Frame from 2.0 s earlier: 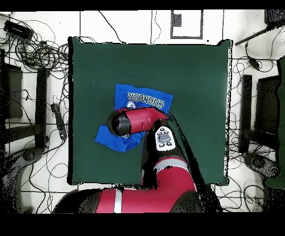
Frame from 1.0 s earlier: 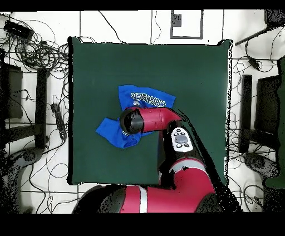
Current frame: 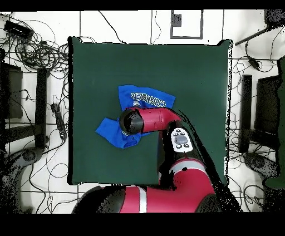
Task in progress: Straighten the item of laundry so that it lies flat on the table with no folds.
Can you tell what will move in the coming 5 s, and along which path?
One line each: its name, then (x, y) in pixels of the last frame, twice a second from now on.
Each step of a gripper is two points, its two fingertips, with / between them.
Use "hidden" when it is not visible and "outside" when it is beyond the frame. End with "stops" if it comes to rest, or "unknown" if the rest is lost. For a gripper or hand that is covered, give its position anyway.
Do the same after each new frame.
gripper: (134, 110)/(142, 110) (132, 111)/(140, 111) (128, 110)/(137, 110) (128, 111)/(136, 110) (124, 107)/(132, 107) (119, 102)/(128, 102) (119, 95)/(127, 95) (120, 91)/(128, 91) (120, 89)/(129, 90) (125, 88)/(125, 88) (125, 88)/(125, 88)

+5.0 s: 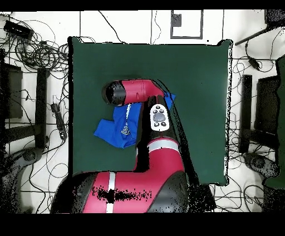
gripper: (125, 88)/(125, 88) (125, 87)/(125, 87) (124, 86)/(124, 86) (122, 85)/(122, 85) (122, 85)/(122, 85) (121, 85)/(121, 85) (121, 85)/(121, 85) (116, 85)/(124, 85) (115, 85)/(124, 85) (116, 87)/(124, 88) (117, 87)/(126, 88)

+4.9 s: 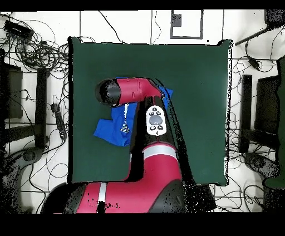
gripper: (117, 88)/(125, 89) (118, 84)/(127, 85) (122, 83)/(131, 84) (129, 84)/(138, 85) (133, 85)/(142, 86) (134, 88)/(142, 88) (134, 92)/(142, 93) (137, 95)/(145, 96) (137, 96)/(145, 97) stops

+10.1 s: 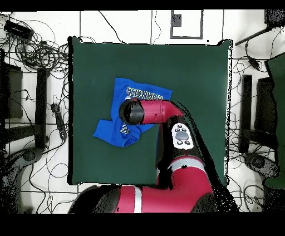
gripper: (134, 103)/(142, 104) (137, 105)/(145, 106) (141, 109)/(150, 110) (144, 112)/(152, 113) (144, 113)/(152, 114) (143, 115)/(151, 116) (140, 116)/(148, 117) (138, 118)/(146, 118) (138, 118)/(146, 119) (141, 118)/(141, 118) (141, 118)/(141, 118)

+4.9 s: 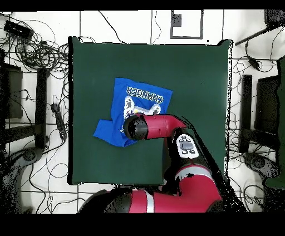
gripper: (141, 118)/(141, 118) (141, 118)/(141, 118) (142, 118)/(142, 118) (145, 117)/(145, 117) (144, 118)/(144, 118) (142, 121)/(142, 121) (146, 123)/(146, 123) (152, 125)/(152, 125) (155, 126)/(155, 126) (158, 127)/(158, 127) (161, 127)/(161, 127)

